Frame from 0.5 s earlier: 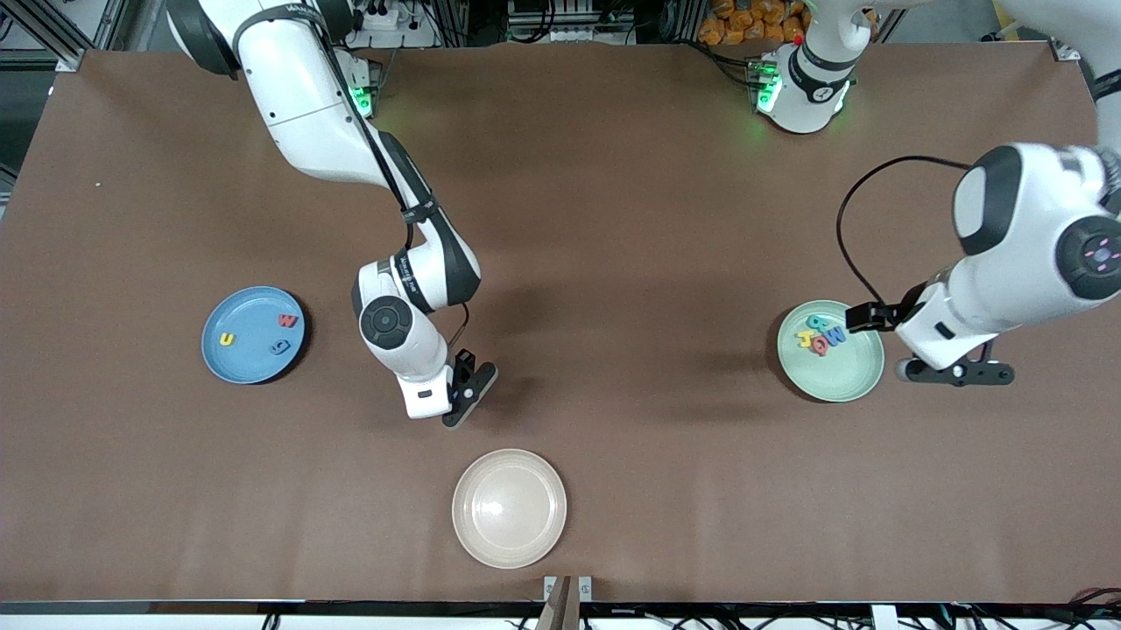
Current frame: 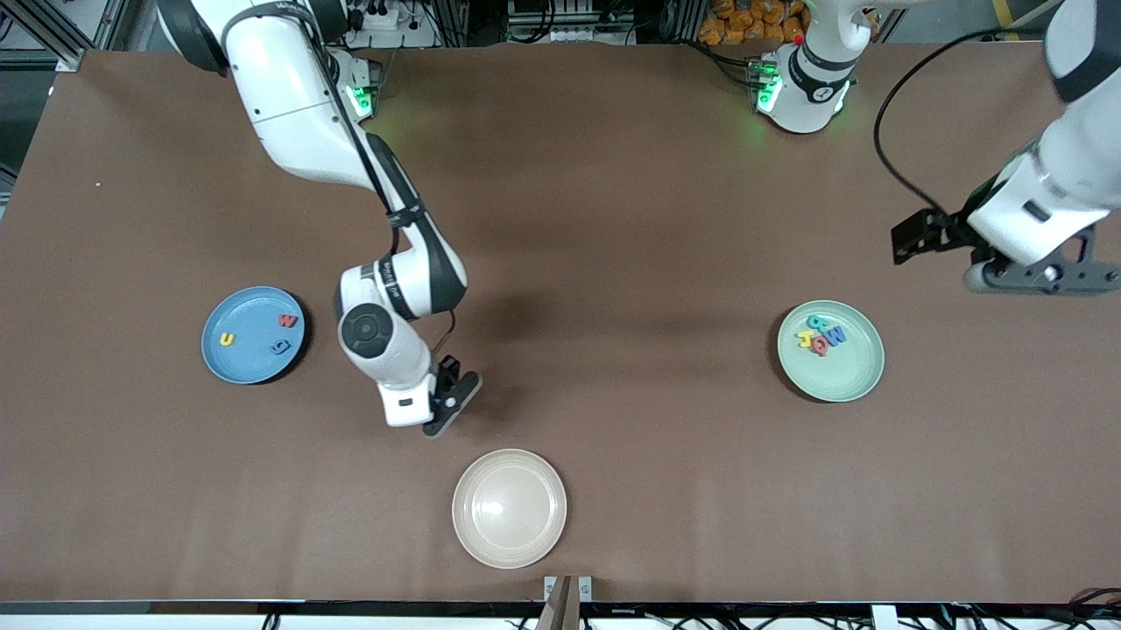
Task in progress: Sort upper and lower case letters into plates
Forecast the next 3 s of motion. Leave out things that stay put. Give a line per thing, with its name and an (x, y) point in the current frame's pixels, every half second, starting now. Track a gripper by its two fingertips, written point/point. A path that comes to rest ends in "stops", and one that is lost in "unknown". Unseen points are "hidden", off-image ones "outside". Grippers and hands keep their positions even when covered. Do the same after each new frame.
robot's left gripper: (895, 262)/(966, 264) (899, 240)/(974, 244) (916, 243)/(990, 245) stops
robot's right gripper: (441, 407)/(450, 396) (323, 390)/(335, 380) (255, 358)/(268, 350) (212, 341)/(237, 330) (185, 355)/(235, 343) (116, 358)/(177, 343) (64, 284)/(134, 272)

